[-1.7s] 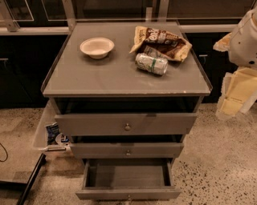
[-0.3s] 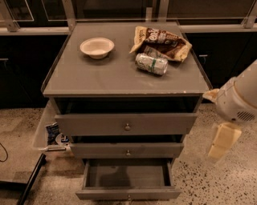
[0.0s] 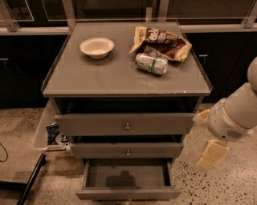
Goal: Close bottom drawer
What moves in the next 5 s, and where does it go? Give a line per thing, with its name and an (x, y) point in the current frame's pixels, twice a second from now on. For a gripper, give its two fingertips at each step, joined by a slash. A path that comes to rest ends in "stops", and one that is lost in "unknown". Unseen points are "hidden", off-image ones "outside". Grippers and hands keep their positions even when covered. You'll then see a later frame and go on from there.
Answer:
robot gripper with tan fingers: (193, 119)/(200, 166) (189, 141)/(192, 161) (186, 151)/(188, 160) (183, 157)/(184, 163) (175, 165)/(177, 170) (174, 170)/(175, 174) (172, 175)/(173, 179) (169, 179)/(171, 183) (168, 181)/(169, 185) (167, 183)/(168, 187) (164, 188)/(165, 191)

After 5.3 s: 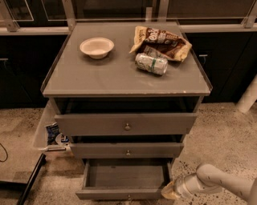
gray drawer with round knob: (128, 179) (128, 179) (128, 179) (128, 179) (128, 178) (128, 178) (128, 177) (128, 170) (128, 166) stops
robot gripper with tan fingers: (161, 192)/(163, 195) (157, 193)/(159, 195) (153, 194)/(154, 196) (151, 194)/(152, 197) (151, 194)/(152, 197) (151, 194)/(152, 197) (151, 191)/(151, 203) (151, 183)/(152, 200) (149, 181)/(148, 187) (149, 176)/(149, 179) (149, 176)/(149, 179)

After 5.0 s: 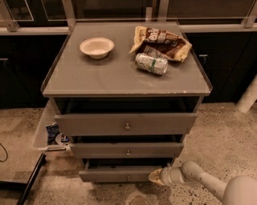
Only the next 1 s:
gray drawer with round knob: (128, 166) (128, 165) (128, 160)
robot gripper with tan fingers: (149, 176)/(149, 179) (149, 173)/(149, 185) (152, 165)/(152, 195)

